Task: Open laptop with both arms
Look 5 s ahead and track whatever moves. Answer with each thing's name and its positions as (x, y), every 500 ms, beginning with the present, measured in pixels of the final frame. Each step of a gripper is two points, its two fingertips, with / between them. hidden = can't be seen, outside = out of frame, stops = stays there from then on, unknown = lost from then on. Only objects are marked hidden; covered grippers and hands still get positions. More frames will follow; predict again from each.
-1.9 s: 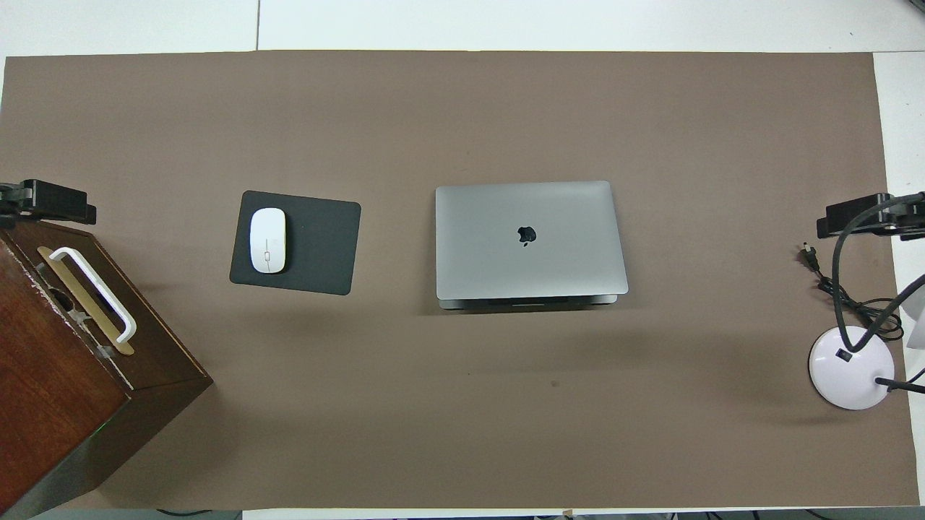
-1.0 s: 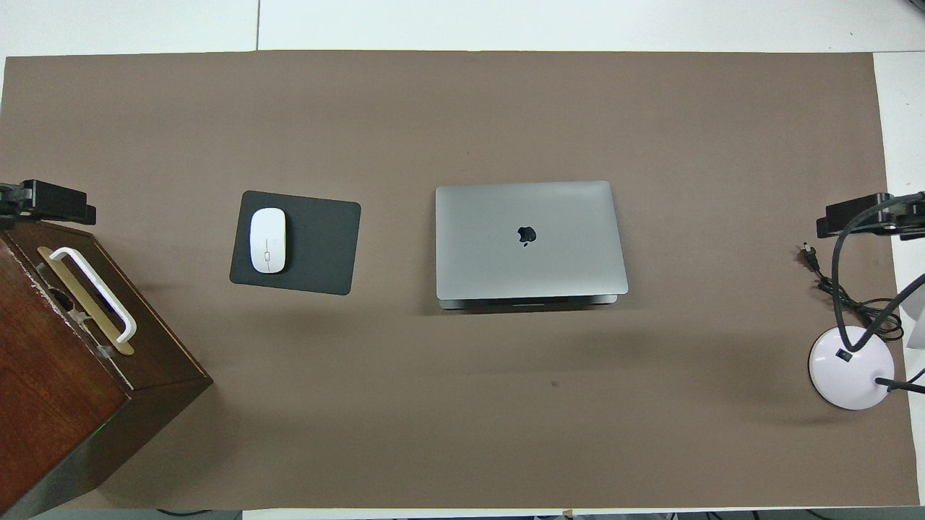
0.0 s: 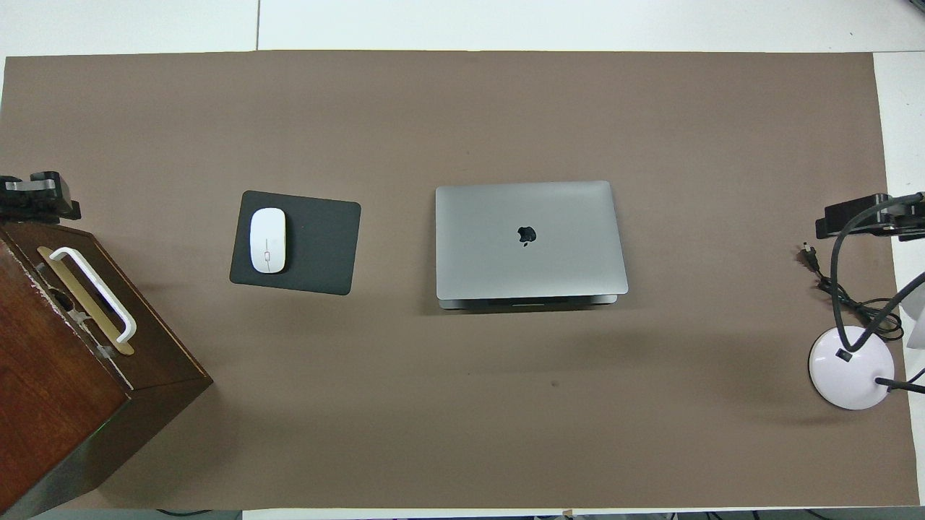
robot's left gripper: (73, 209)/(51, 214) (60, 198)/(59, 199) (61, 174)/(61, 175) (103, 179)/(103, 179) (203, 223)/(202, 223) (270, 273)/(269, 273) (326, 300)/(326, 300) (375, 305)/(374, 305) (403, 309)/(402, 308) (420, 315)/(419, 315) (432, 307)/(432, 307)
robot's right gripper: (901, 231)/(823, 229) (901, 231)/(823, 229) (904, 233)/(827, 229) (904, 233)/(827, 230) (918, 232)/(840, 229) (922, 228)/(846, 227) (885, 242)/(817, 238) (842, 259)/(783, 244) (765, 258)/(712, 233) (657, 254)/(615, 218) (621, 275)/(590, 233)

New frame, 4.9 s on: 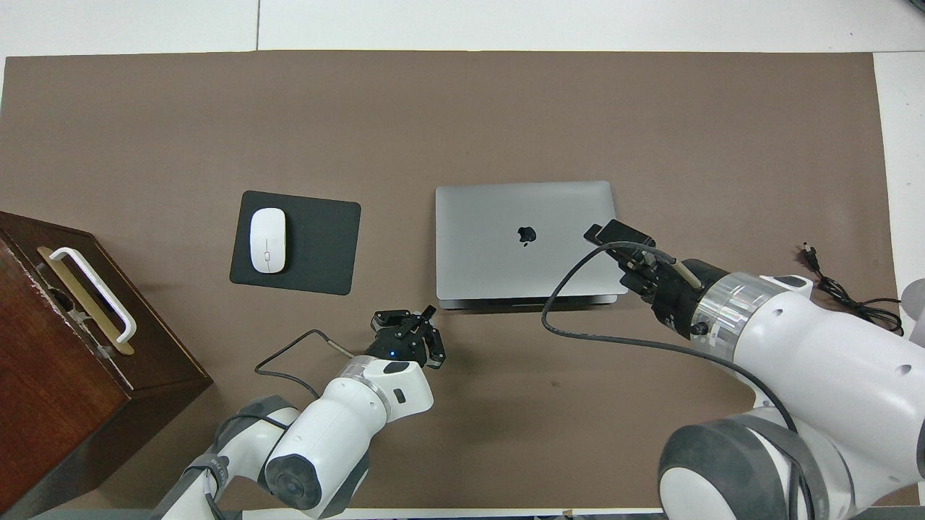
robot's left gripper: (432, 309)/(431, 309) (439, 296)/(439, 295) (443, 288)/(442, 288) stops
robot's right gripper: (624, 273)/(591, 232) (607, 287)/(582, 239) (605, 295)/(583, 245) (595, 318)/(566, 271) (591, 323)/(559, 279) (573, 313)/(546, 272) (560, 305)/(535, 265) (552, 300)/(530, 262) (545, 304)/(524, 265) (536, 312)/(515, 273) (535, 316)/(513, 277)

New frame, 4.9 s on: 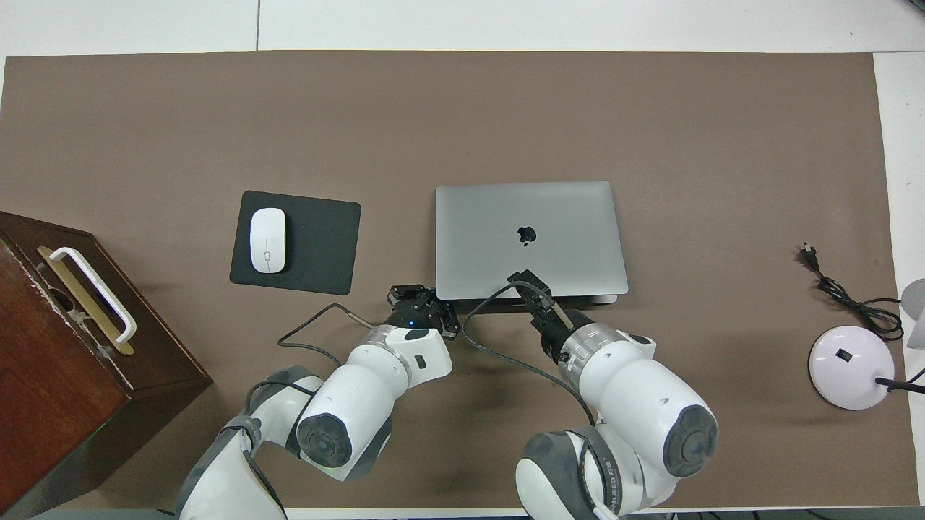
robot's right gripper: (535, 316)/(513, 277) (535, 318)/(513, 279) (533, 309)/(511, 269) (533, 299)/(513, 259) (531, 291)/(510, 251) (515, 282)/(494, 240) (509, 274)/(487, 229) (521, 253)/(499, 205) (529, 231)/(507, 180) (534, 209)/(511, 156) (532, 193)/(508, 138)

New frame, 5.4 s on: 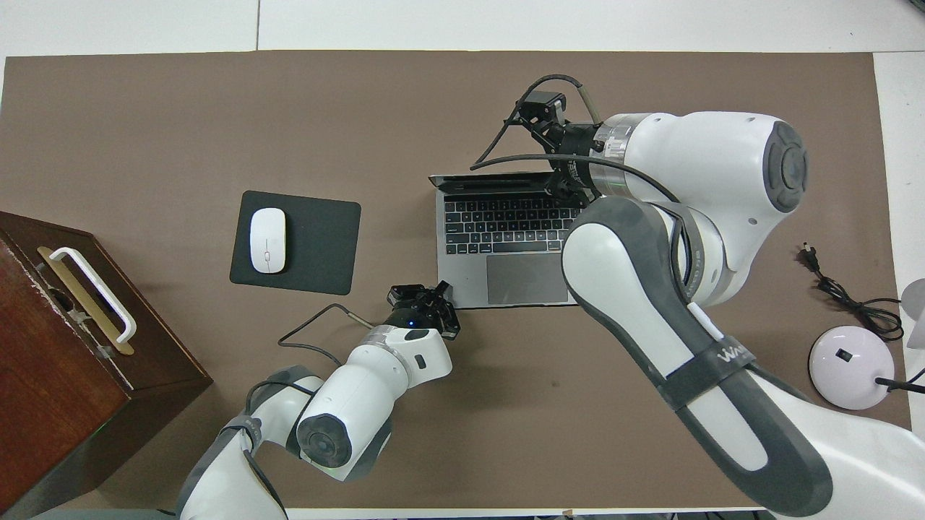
robot's left gripper: (444, 284)/(444, 284) (444, 284)/(444, 284) (444, 284)/(444, 284) (444, 284)/(444, 284) (438, 269)/(437, 269) (421, 255)/(421, 255) (384, 247)/(384, 247) (313, 237)/(312, 236) (230, 234)/(229, 234) (129, 244)/(128, 244) (55, 243)/(12, 241)
robot's right gripper: (534, 176)/(511, 120) (533, 158)/(511, 102) (534, 152)/(512, 96) (540, 152)/(518, 95) (560, 157)/(534, 98) (619, 182)/(581, 126) (760, 202)/(696, 174) (876, 196)/(797, 202) outside/(853, 207) (916, 222)/(834, 228) (902, 235)/(823, 240)

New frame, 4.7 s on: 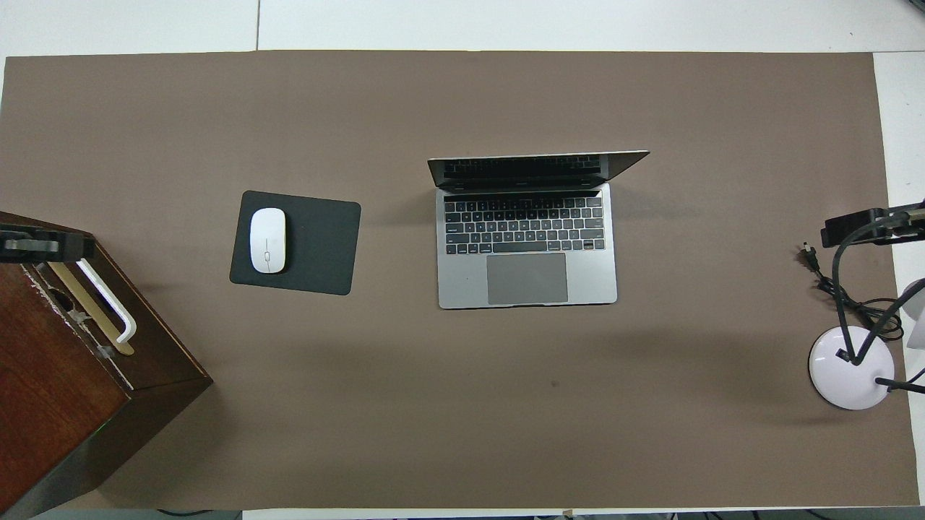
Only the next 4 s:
robot's left gripper: (86, 247)/(61, 245) (65, 241)/outside (77, 239)/outside (79, 235)/(1, 233) (79, 239)/(1, 240) stops
robot's right gripper: (910, 231)/(829, 237) (896, 237)/(817, 240) stops

